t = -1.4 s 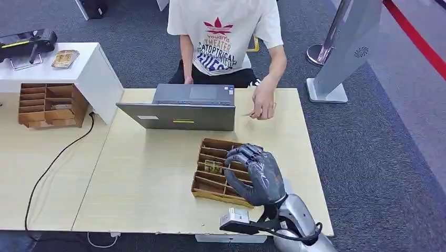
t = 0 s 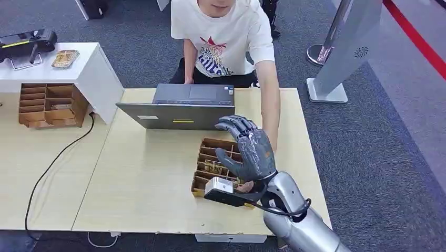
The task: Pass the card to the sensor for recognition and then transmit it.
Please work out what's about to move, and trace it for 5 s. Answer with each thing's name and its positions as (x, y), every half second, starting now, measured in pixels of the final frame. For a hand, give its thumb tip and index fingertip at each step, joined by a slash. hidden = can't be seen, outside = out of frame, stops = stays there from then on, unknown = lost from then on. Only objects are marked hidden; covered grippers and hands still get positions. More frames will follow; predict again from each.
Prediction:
gold patterned card: (238, 184) (240, 182) (241, 182) (242, 182) (243, 183) (243, 184) (243, 184) (243, 183) (243, 179) (243, 170) (243, 162)
pale gold patterned card: hidden (268, 109) (268, 109) (268, 109) (268, 109) (268, 109) (265, 98) (264, 89) (266, 88) (267, 95) (269, 102)
robot hand: (217, 150)/(215, 126) (226, 165)/(224, 142) (233, 177)/(231, 156) (240, 186)/(237, 167) (245, 190)/(242, 173) (248, 192)/(245, 175) (249, 190)/(246, 174) (249, 187)/(246, 175) (249, 182)/(247, 176) (252, 174)/(250, 168) (254, 166)/(252, 159)
human hand on the right: (237, 188)/(242, 191) (259, 180)/(264, 191) (277, 181)/(287, 196) (266, 159)/(285, 179) (247, 144)/(267, 162) (246, 137)/(261, 145) (250, 101)/(265, 111) (254, 84)/(264, 95) (262, 88)/(264, 96) (263, 97)/(266, 102) (265, 105)/(268, 108)

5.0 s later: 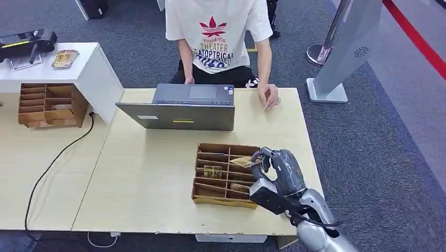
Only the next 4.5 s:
gold patterned card: (243, 162) (243, 147) (235, 125) (230, 105) (226, 87) (230, 82) (247, 94) hidden (259, 119) (259, 119)
pale gold patterned card: (269, 102) (264, 106) hidden hidden hidden hidden hidden hidden (259, 112) (259, 112)
robot hand: (254, 166)/(252, 159) (256, 152)/(254, 145) (248, 130)/(247, 123) (243, 111)/(241, 103) (239, 94)/(235, 85) (234, 87)/(233, 67) (225, 96)/(236, 49) (234, 104)/(258, 58) (279, 147)/(227, 110) (286, 202)/(213, 173)
human hand on the right: (265, 105)/(268, 108) (263, 106)/(269, 107) (260, 104)/(266, 107) (248, 90)/(254, 94) (234, 73)/(240, 78) (231, 71)/(237, 77) (244, 89)/(249, 97) (258, 104)/(263, 109) (241, 92)/(245, 99) (203, 81)/(205, 90)

